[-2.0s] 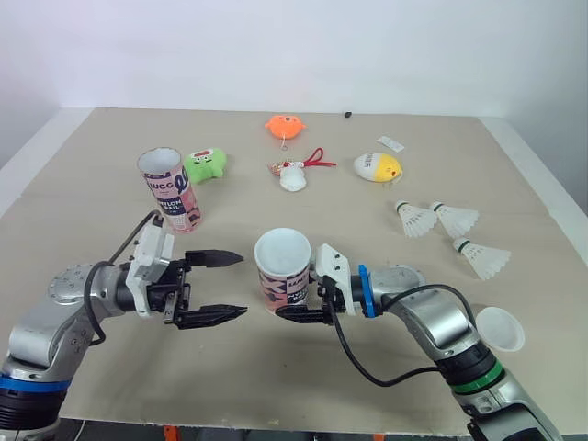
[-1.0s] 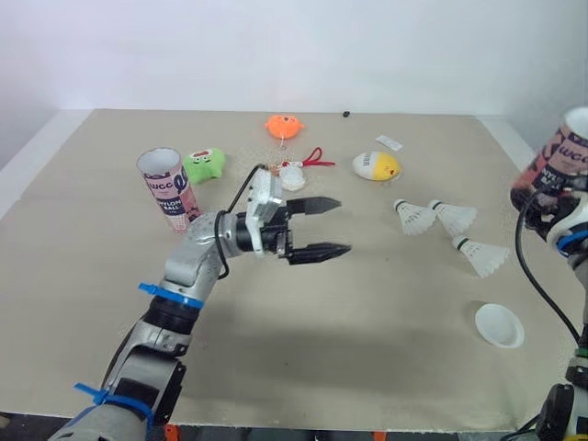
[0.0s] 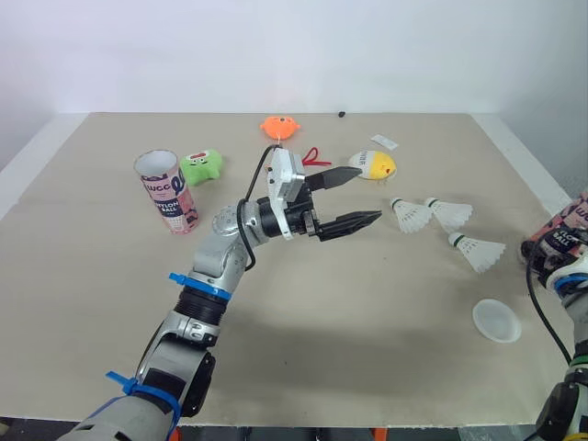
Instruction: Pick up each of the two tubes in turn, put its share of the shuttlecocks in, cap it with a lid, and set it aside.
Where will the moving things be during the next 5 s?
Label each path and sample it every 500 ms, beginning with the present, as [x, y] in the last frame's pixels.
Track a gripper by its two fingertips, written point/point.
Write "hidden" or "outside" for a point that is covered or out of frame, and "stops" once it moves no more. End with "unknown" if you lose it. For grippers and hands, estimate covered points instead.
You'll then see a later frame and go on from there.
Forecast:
pink shuttlecock tube: [167, 192] [163, 193] [159, 195] [158, 195] [159, 192] [158, 191] [157, 191] [160, 189] [160, 186] [162, 179] [196, 183]
white shuttlecock: [411, 215] [406, 214] stops
white shuttlecock: [477, 251] [472, 248] [466, 246] [464, 245] [466, 247] stops
white shuttlecock: [449, 213] [444, 211] [438, 209] [436, 208] [438, 210] stops
white plastic lid: [496, 321] [491, 316] [486, 312] [483, 310] hidden hidden hidden hidden hidden hidden [489, 316]
left gripper: [362, 170]/[381, 213] [334, 190]/[353, 230] [305, 210]/[325, 246] [256, 231]/[281, 258] [175, 253]/[212, 263] [145, 244]/[186, 248] [148, 223]/[187, 227] [153, 211]/[190, 212] [160, 207]/[195, 208] [159, 198]/[192, 199] [191, 204]/[222, 213]
right gripper: [521, 246]/[552, 233] [493, 245]/[521, 232] [465, 244]/[490, 231] [415, 246]/[435, 229] [331, 253]/[344, 225] [302, 233]/[319, 206] [308, 217]/[330, 194] [309, 220]/[331, 198] [311, 220]/[334, 198] [315, 218]/[339, 197] [324, 230]/[346, 206]

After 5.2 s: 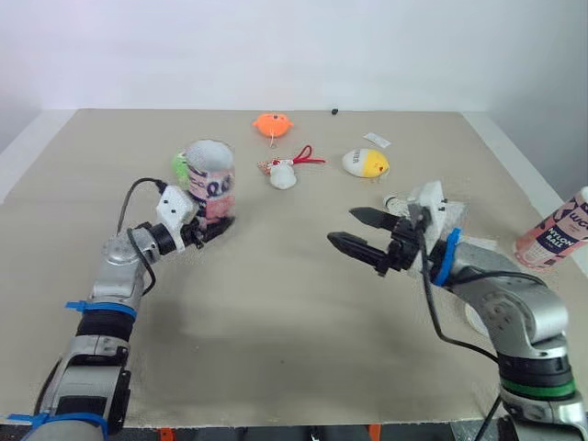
pink shuttlecock tube: [210, 185] [224, 210] [237, 235] [250, 260] [250, 259] [248, 258] [247, 258] [246, 258] [251, 259] [257, 261] [264, 263]
white shuttlecock: [403, 212] [403, 212] [403, 212] [403, 212] [403, 212] [390, 210] [343, 219] [297, 228] hidden hidden hidden
left gripper: [204, 206]/[234, 218] [211, 228]/[236, 247] [218, 251]/[239, 275] [225, 274]/[241, 304] [225, 274]/[241, 304] [224, 273]/[240, 304] [223, 273]/[239, 305] [222, 274]/[238, 305] [227, 275]/[243, 306] [233, 277]/[249, 308] [239, 278]/[254, 310]
right gripper: [327, 235]/[349, 210] [342, 239]/[367, 219] [356, 243]/[385, 227] [371, 247]/[403, 235] [368, 227]/[401, 215] [377, 214]/[388, 209] [334, 229]/[343, 223] [292, 243]/[299, 237] [343, 259]/[359, 249] [419, 276]/[446, 260] [494, 292]/[532, 271]

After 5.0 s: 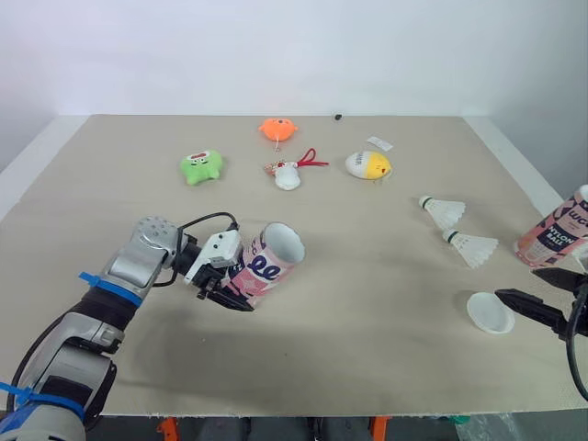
white shuttlecock: [471, 247] [469, 246] [466, 245] [428, 244] [334, 242] [305, 235] hidden hidden hidden hidden hidden
white shuttlecock: [443, 210] [442, 210] [441, 209] [441, 209] [441, 209] [441, 209] hidden [443, 208] [441, 206] [439, 205] [398, 215]
right gripper: [494, 292]/[532, 271] [480, 278]/[511, 264] [466, 264]/[490, 256] [425, 258]/[442, 253] [345, 263]/[352, 255] [319, 255]/[326, 245] [309, 284]/[295, 239] [395, 255]/[415, 237] [406, 239]/[423, 226] [418, 222]/[432, 214] [391, 227]/[401, 220]

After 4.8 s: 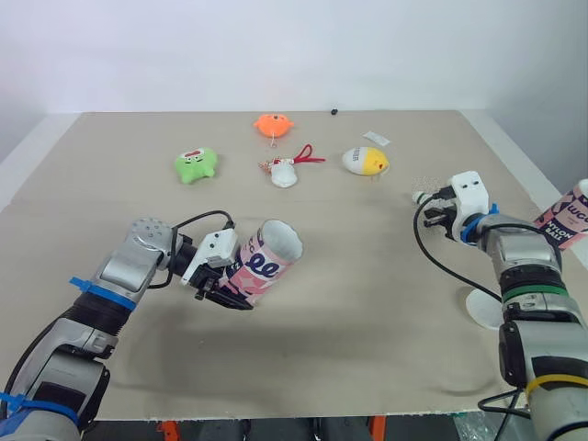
pink shuttlecock tube: [262, 261] [262, 261] [263, 260] [263, 260] [263, 260] [263, 260] [263, 258] [284, 256] [313, 262] [309, 276] [305, 275]
white shuttlecock: [438, 204] [338, 231] [300, 234] [279, 246] [277, 246] hidden hidden [293, 240] [318, 244] [313, 263] [308, 261]
left gripper: [239, 277]/[254, 308] [239, 277]/[254, 308] [240, 277]/[255, 308] [240, 277]/[255, 308] [240, 277]/[255, 307] [240, 277]/[255, 306] [242, 275]/[258, 304] [268, 272]/[283, 302] [316, 276]/[325, 308] [314, 285]/[322, 318] [313, 284]/[321, 317]
right gripper: [424, 212]/[436, 208] [341, 248]/[347, 240] [306, 252]/[308, 234] [291, 261]/[279, 218] [288, 233]/[287, 215] [270, 252]/[268, 244] [269, 250]/[267, 245] [334, 213]/[333, 208] [433, 240]/[437, 231] [471, 282]/[490, 252] [481, 293]/[499, 270]

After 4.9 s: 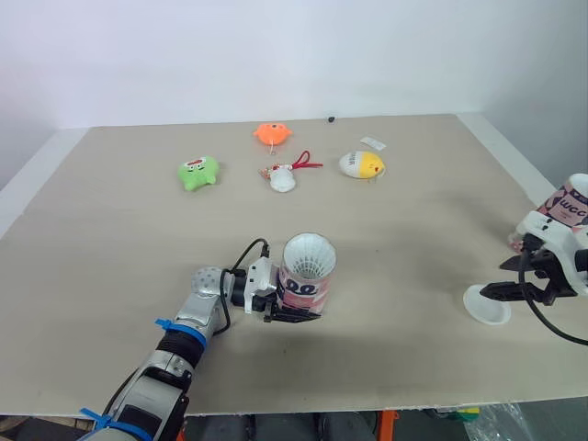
white plastic lid: [487, 304] [487, 306] [491, 314] [444, 261] [343, 237] [333, 244] [323, 250] [319, 255] [314, 254] [319, 254] [322, 250]
right gripper: [480, 291]/[499, 266] [485, 300]/[499, 282] [489, 303]/[492, 300] [440, 244]/[443, 240] [330, 215]/[331, 207] [318, 225]/[317, 217] [306, 234]/[304, 228] [301, 242]/[298, 235] [298, 241]/[293, 234] [301, 240]/[297, 234] [303, 236]/[298, 231]

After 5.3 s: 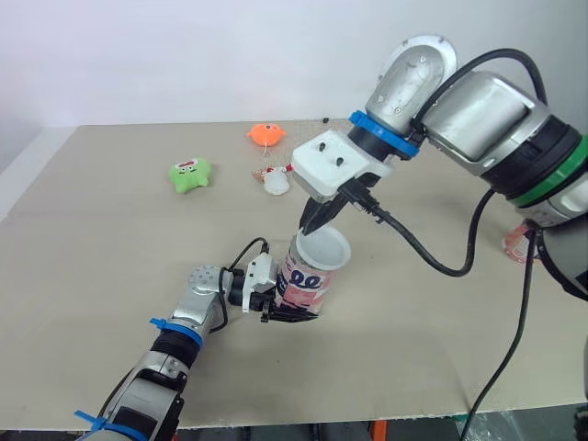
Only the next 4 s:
white plastic lid: [323, 247] [320, 243] [316, 239] [311, 243] [311, 242] [310, 241] [315, 246] stops
right gripper: [304, 234]/[300, 229] [301, 231]/[297, 225] [299, 227]/[295, 221] [293, 231]/[290, 225] [294, 232]/[290, 225] [296, 230]/[292, 223] [301, 235]/[296, 228] [313, 242]/[289, 215] [327, 241]/[301, 204]

